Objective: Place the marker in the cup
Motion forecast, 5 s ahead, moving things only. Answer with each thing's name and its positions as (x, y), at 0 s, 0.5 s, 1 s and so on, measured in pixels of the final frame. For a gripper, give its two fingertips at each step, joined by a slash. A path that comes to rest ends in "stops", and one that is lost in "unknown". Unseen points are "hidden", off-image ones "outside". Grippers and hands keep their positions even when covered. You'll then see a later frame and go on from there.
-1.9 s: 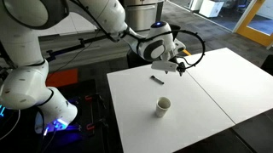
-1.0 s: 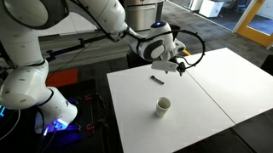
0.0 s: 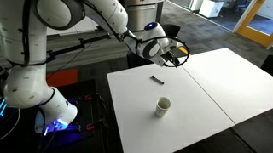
gripper: (177, 66)/(168, 61) (170, 66)/(165, 58) (163, 64)/(161, 56) (163, 64)/(161, 55) (163, 67)/(162, 58) (159, 69)/(160, 61) (159, 73)/(161, 66) (157, 78)/(161, 71) (157, 79)/(161, 73) (158, 81)/(162, 74) (158, 82)/(162, 75)

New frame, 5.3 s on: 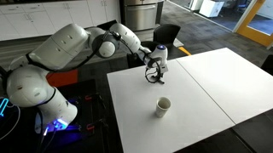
black marker: (157, 80) (158, 78) (160, 77) (161, 76) (162, 77) (163, 78) (166, 78) (167, 79) (167, 80) (168, 82) (169, 85)
gripper: (159, 81)/(162, 77) (160, 80)/(161, 79) (161, 79)/(162, 78) (162, 77)/(163, 76) (163, 78)/(164, 76) (164, 79)/(166, 78) (167, 79)/(169, 78) (168, 80)/(170, 79) (167, 81)/(169, 81) (171, 83)/(174, 82) (170, 85)/(172, 84)

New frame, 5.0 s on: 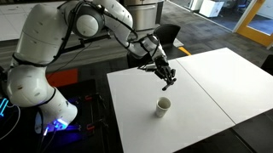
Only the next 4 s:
black marker: (169, 85) (165, 87) (166, 93) (167, 95) (165, 99) (163, 104) (161, 107) stops
gripper: (170, 85)/(172, 84) (164, 87)/(167, 87) (166, 94)/(169, 94) (167, 96)/(169, 96) (168, 98)/(170, 98) (166, 98)/(173, 98) (164, 91)/(177, 91) (162, 84)/(176, 83) (160, 82)/(175, 81)

